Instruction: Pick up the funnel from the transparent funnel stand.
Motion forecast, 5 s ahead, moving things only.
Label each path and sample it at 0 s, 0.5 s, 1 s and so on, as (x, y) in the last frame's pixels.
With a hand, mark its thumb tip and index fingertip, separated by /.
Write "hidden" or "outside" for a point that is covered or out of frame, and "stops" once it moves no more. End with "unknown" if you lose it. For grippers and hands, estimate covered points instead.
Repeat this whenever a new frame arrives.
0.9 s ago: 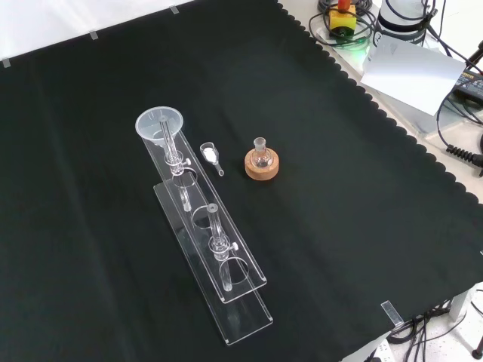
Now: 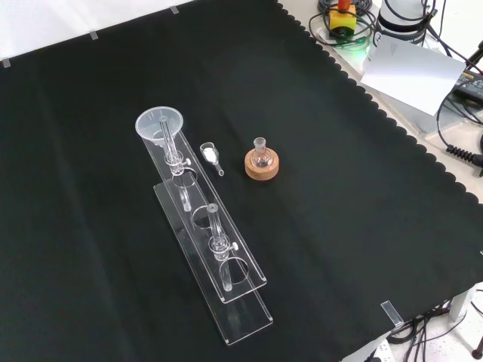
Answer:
white five-fingered robot hand: outside outside outside outside (172, 39)/(113, 29) (176, 64)/(112, 59) (181, 95)/(112, 96) (186, 116)/(112, 120) (193, 124)/(119, 127) (196, 130)/(122, 133) (194, 134)/(121, 139)

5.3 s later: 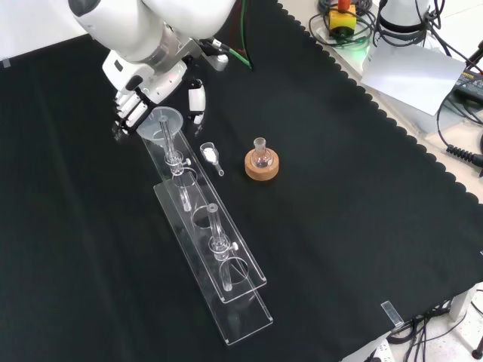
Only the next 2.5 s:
translucent plastic funnel: (160, 133) (160, 133) (160, 133) (160, 122) (160, 100) (172, 73)
white five-fingered robot hand: (195, 134)/(121, 140) (194, 137)/(122, 143) (192, 136)/(128, 143) (191, 126)/(127, 131) (190, 105)/(125, 106) (201, 80)/(137, 76)

